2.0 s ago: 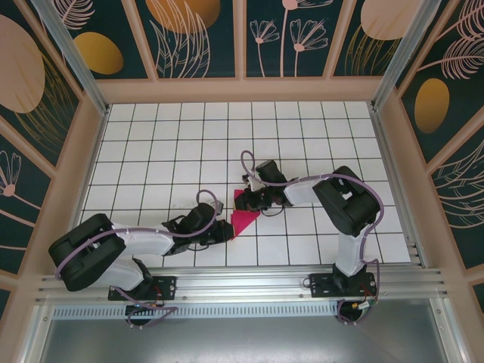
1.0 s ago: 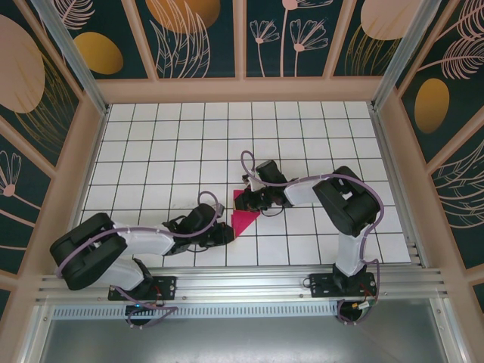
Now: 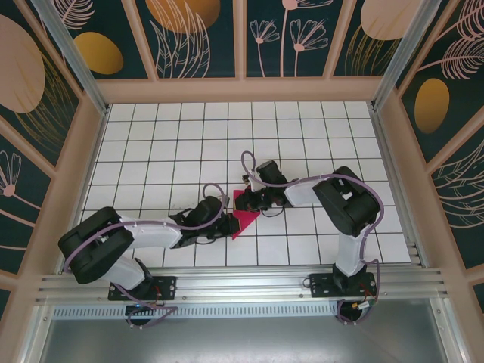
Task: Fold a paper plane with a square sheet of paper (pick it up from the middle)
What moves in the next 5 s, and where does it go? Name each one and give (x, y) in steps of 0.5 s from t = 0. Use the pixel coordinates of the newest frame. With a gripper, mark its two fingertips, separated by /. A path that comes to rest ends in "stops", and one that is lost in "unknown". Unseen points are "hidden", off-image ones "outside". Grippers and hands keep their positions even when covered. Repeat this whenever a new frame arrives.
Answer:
robot's left gripper: (238, 226)/(240, 226) (235, 235)/(236, 234) (236, 237)/(237, 237) (233, 236)/(235, 236) (242, 224)/(243, 224) (241, 229)/(241, 229) stops
robot's right gripper: (235, 208)/(237, 208) (235, 208)/(237, 208) (234, 208)/(237, 208) (234, 208)/(237, 208) (234, 208)/(237, 208) (234, 208)/(237, 208) (241, 198)/(243, 198) (238, 214)/(240, 214) (236, 208)/(238, 209) (240, 194)/(243, 195) (246, 186)/(248, 187)

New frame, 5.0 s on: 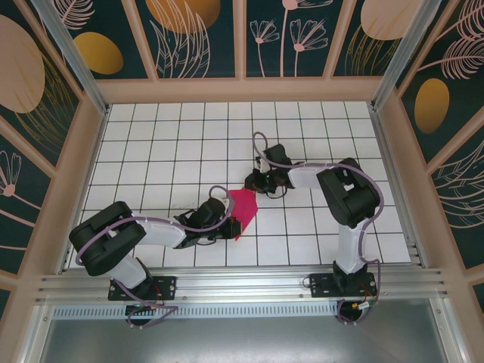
robot's left gripper: (239, 230)/(240, 230) (240, 231)/(241, 231) (242, 231)/(243, 231) (237, 233)/(238, 234) (249, 217)/(250, 217) (247, 222)/(248, 222) (241, 231)/(242, 231) (235, 240)/(237, 240) (235, 242)/(236, 242) (230, 230)/(232, 230) (240, 225)/(242, 224)
robot's right gripper: (246, 186)/(248, 187) (257, 178)/(260, 179) (242, 202)/(245, 202) stops

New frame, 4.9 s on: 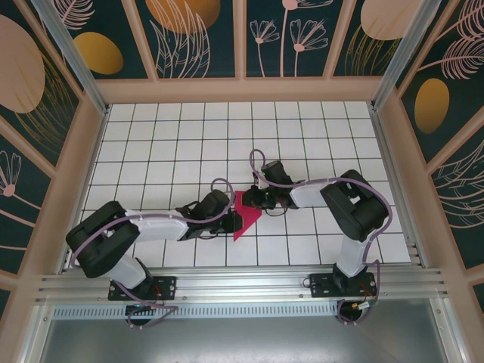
robot's left gripper: (240, 223)/(242, 223) (240, 226)/(241, 226) (240, 226)/(240, 226) (240, 226)/(240, 226) (240, 226)/(241, 226) (240, 218)/(243, 218) (235, 203)/(238, 203) (230, 212)/(233, 212) (231, 213)/(236, 213) (231, 212)/(238, 213) (233, 211)/(241, 212)
robot's right gripper: (242, 202)/(245, 203) (245, 203)/(248, 204) (241, 211)/(243, 212) (243, 202)/(246, 203) (257, 179)/(259, 180) (265, 185)/(271, 187) (258, 207)/(267, 211) stops

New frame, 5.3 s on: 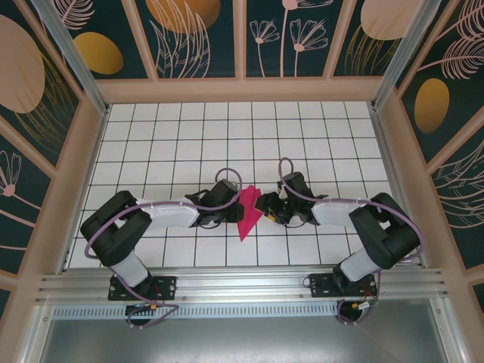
robot's right gripper: (255, 207)/(265, 213) (255, 206)/(265, 213) (252, 201)/(261, 208) (259, 198)/(269, 204) (256, 202)/(265, 207) (252, 203)/(261, 208) (257, 203)/(267, 209) (258, 203)/(269, 208) (258, 205)/(268, 211) (251, 206)/(260, 210) (248, 201)/(257, 207)

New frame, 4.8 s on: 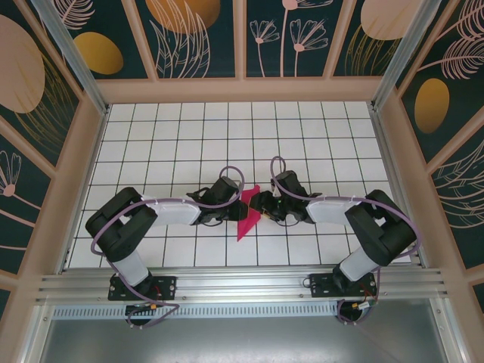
red folded paper: (248, 209) (247, 207) (250, 208) (257, 200) (264, 192) (268, 193) (254, 203) (244, 206) stops
robot's left gripper: (240, 212)/(246, 212) (240, 212)/(246, 212) (241, 213)/(247, 213) (243, 214)/(249, 215) (233, 206)/(241, 206) (205, 197)/(215, 194) (179, 201)/(189, 195) (181, 204)/(192, 199) (203, 204)/(214, 200) (213, 207)/(224, 203) (218, 207)/(231, 202)
robot's right gripper: (250, 205)/(260, 211) (247, 196)/(256, 202) (248, 200)/(254, 205) (250, 202)/(253, 204) (255, 199)/(256, 199) (272, 180)/(274, 180) (243, 201)/(249, 199) (225, 199)/(245, 195) (252, 207)/(253, 207) (253, 207)/(255, 208) (255, 211)/(257, 212)

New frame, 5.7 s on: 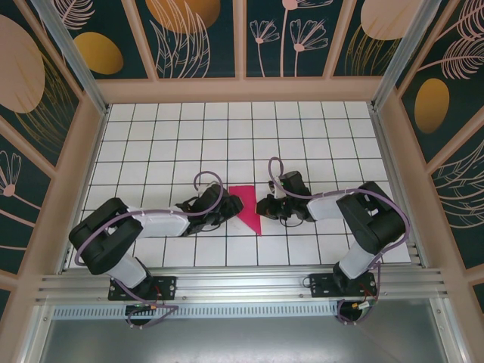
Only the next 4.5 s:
robot's left gripper: (228, 212)/(239, 205) (232, 210)/(242, 204) (239, 205)/(246, 200) (244, 201)/(244, 201) stops
robot's right gripper: (256, 211)/(257, 211) (256, 211)/(257, 211) (256, 210)/(257, 211) (255, 210)/(258, 211) (264, 208)/(271, 207) (253, 224)/(262, 217) (250, 215)/(256, 210) (253, 213)/(255, 211) stops

